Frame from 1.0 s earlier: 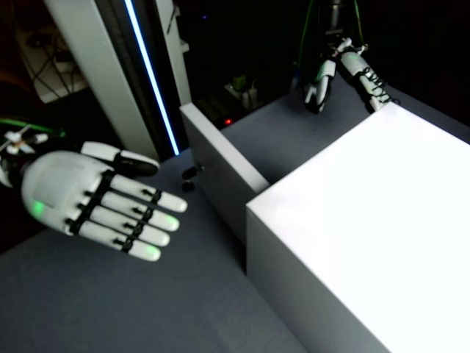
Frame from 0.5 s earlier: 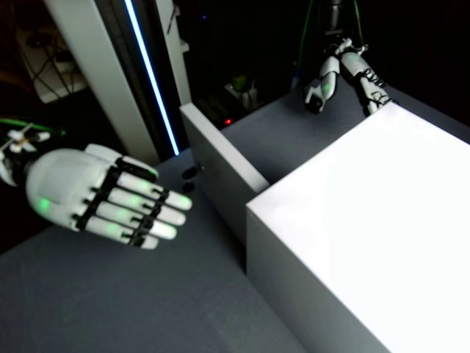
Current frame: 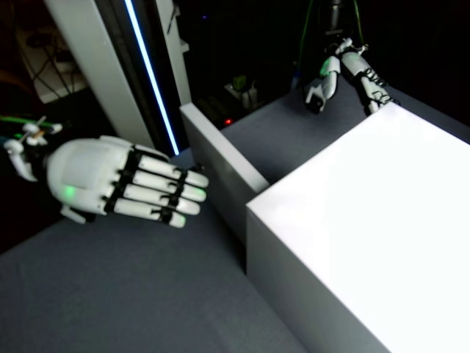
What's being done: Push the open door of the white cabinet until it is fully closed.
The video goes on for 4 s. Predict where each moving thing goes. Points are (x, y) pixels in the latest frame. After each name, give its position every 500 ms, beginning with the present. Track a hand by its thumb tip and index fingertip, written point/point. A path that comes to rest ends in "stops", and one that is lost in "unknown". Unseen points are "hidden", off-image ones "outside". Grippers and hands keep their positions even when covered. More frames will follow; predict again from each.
white cabinet door: (224, 179) (224, 179) (240, 172) (267, 167) (285, 168) (297, 171) hidden hidden hidden
left robot hand: (168, 162)/(207, 182) (175, 160)/(214, 176) (186, 145)/(228, 163) (204, 137)/(249, 149) (231, 136)/(274, 140) (256, 138)/(297, 137) (264, 143)/(312, 145) (254, 136)/(305, 144) (231, 129)/(277, 134)
right robot hand: (315, 113)/(375, 115) (316, 112)/(377, 114) (319, 110)/(384, 109) (320, 108)/(386, 108) (320, 107)/(388, 106) (320, 105)/(390, 104) stops

